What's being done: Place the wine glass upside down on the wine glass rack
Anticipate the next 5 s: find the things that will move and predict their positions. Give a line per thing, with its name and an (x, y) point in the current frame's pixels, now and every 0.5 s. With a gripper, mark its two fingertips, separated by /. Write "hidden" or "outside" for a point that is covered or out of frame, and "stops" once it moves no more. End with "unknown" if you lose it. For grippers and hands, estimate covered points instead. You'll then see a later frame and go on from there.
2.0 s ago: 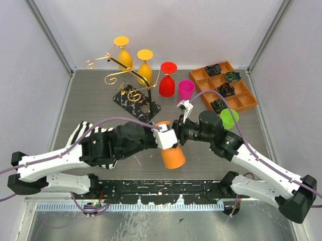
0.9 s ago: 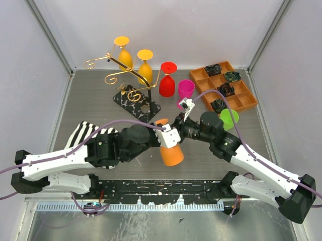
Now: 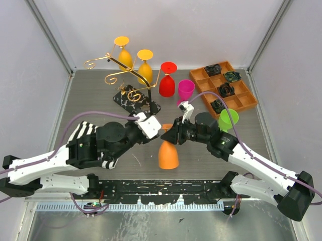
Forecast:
orange wine glass: (169, 150) (169, 151) (171, 151) (173, 152) (175, 154) (179, 156) (179, 155) (179, 154) (175, 145) (157, 141) (135, 128)
gold wine glass rack with black base: (131, 93) (131, 93) (131, 93) (131, 93) (131, 93) (131, 93) (134, 94) (137, 96) stops
yellow wine glass: (124, 55) (124, 55) (124, 55) (124, 55) (124, 55) (123, 55) (114, 64) (106, 72) stops
yellow wine glass: (145, 68) (145, 68) (145, 68) (145, 68) (145, 68) (145, 68) (141, 70) (137, 71) stops
red wine glass: (168, 80) (168, 80) (168, 80) (168, 80) (168, 80) (168, 80) (166, 75) (165, 70) stops
robot's left gripper: (148, 111)/(157, 123) (137, 102)/(151, 114) (111, 74)/(128, 80) (100, 74)/(117, 76) (108, 77)/(123, 79) (109, 78)/(124, 81) (119, 87)/(134, 91) (126, 93)/(140, 99) (112, 92)/(129, 99) (85, 104)/(105, 107) (67, 131)/(87, 131)
robot's right gripper: (161, 137)/(163, 136) (162, 139)/(163, 138) (164, 139)/(166, 138) (166, 140)/(167, 139) (168, 142)/(169, 141) (172, 143)/(174, 142) (173, 144)/(175, 143) (173, 142)/(174, 141) (172, 133)/(174, 131) (151, 130)/(153, 129) (128, 120)/(129, 118)

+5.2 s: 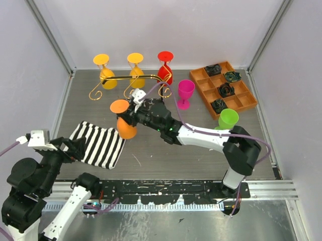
orange wine glass: (124, 120) (113, 111) (109, 105) (107, 103) (106, 101) (105, 102) (99, 104) (98, 104) stops
robot's left gripper: (64, 137)/(84, 136) (61, 143)/(81, 141) (69, 142)/(88, 139) stops
robot's right gripper: (118, 113)/(119, 111) (105, 104)/(107, 102) (103, 100)/(105, 98) (100, 97)/(102, 95) (99, 95)/(101, 93) (97, 97)/(99, 94) (94, 102)/(97, 97) (94, 104)/(97, 98) (92, 103)/(96, 96) (92, 102)/(94, 98) (92, 102)/(93, 99)

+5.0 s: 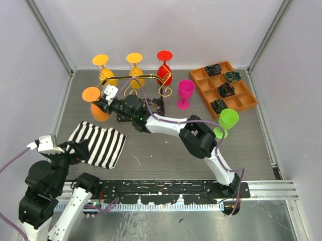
orange wine glass: (97, 104) (99, 106) (102, 106) (103, 105) stops
robot's right gripper: (92, 102)/(93, 99) (94, 103)/(95, 101) (97, 103)/(98, 101) (100, 101)/(101, 99) (98, 98)/(100, 96) (97, 102)/(101, 97) (103, 106)/(108, 99) (115, 119)/(121, 111) (151, 134)/(158, 128) (179, 126)/(188, 125) (175, 110)/(186, 109)

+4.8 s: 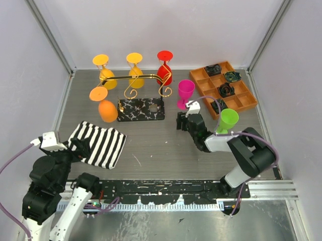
robot's right gripper: (178, 119)/(188, 117) (172, 103)/(183, 102) (175, 102)/(185, 102) (175, 100)/(185, 100) (179, 100)/(181, 100) (180, 102)/(181, 102) (182, 106)/(189, 106) (184, 92)/(201, 94) (182, 76)/(199, 78) (177, 73)/(194, 75) (177, 78)/(193, 80)

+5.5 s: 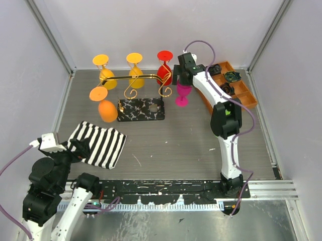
pink wine glass: (184, 91) (185, 98) (187, 112) (182, 137) (180, 143) stops
robot's right gripper: (177, 84)/(192, 86) (178, 86)/(192, 87) (179, 107)/(193, 106) (174, 131)/(189, 129) (170, 136)/(188, 133) (171, 131)/(189, 127) (177, 135)/(193, 131) (181, 153)/(197, 150) (177, 157)/(191, 154) (175, 153)/(189, 148) (171, 148)/(185, 141)

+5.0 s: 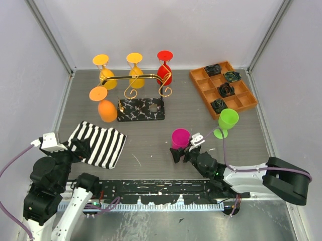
pink wine glass: (181, 143) (180, 142) (179, 141) (176, 137) (173, 134) (172, 132) (171, 130) (169, 128) (175, 126) (181, 123) (187, 121)
robot's left gripper: (68, 141)/(88, 137) (68, 141)/(88, 137) (68, 141)/(88, 137) (68, 141)/(88, 137) (69, 140)/(89, 137) (69, 140)/(89, 137) (69, 140)/(89, 137) (69, 140)/(89, 137) (71, 139)/(90, 136) (85, 128)/(102, 129) (115, 119)/(126, 119)
robot's right gripper: (171, 148)/(185, 141) (171, 149)/(184, 143) (170, 146)/(182, 141) (170, 144)/(178, 140) (166, 142)/(175, 137) (165, 137)/(174, 133) (167, 134)/(172, 132) (167, 133)/(169, 132) (169, 132)/(171, 131) (172, 126)/(174, 125) (176, 125)/(178, 123)

